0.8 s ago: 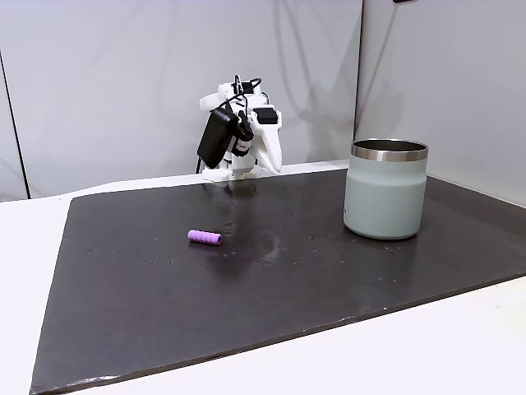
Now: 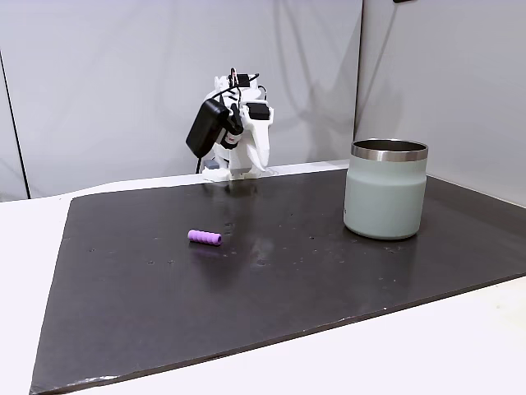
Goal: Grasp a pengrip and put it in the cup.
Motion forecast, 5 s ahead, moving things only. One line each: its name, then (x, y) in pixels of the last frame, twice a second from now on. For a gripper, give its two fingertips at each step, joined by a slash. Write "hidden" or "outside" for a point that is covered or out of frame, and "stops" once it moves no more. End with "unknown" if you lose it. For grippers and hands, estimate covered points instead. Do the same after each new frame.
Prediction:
purple pen grip: (205, 238) (205, 238) (205, 238) (205, 238) (205, 238) (205, 238) (205, 238) (205, 238) (255, 190) (306, 141) (357, 93)
white robot gripper: (265, 168)/(263, 170) (222, 162)/(222, 161) (182, 190)/(182, 188) (168, 204)/(170, 201) (172, 211)/(178, 205) (175, 217)/(186, 210) (184, 227)/(196, 219) (197, 240)/(206, 231) (251, 191)/(255, 186) (305, 143)/(303, 141) (359, 94)/(351, 95)

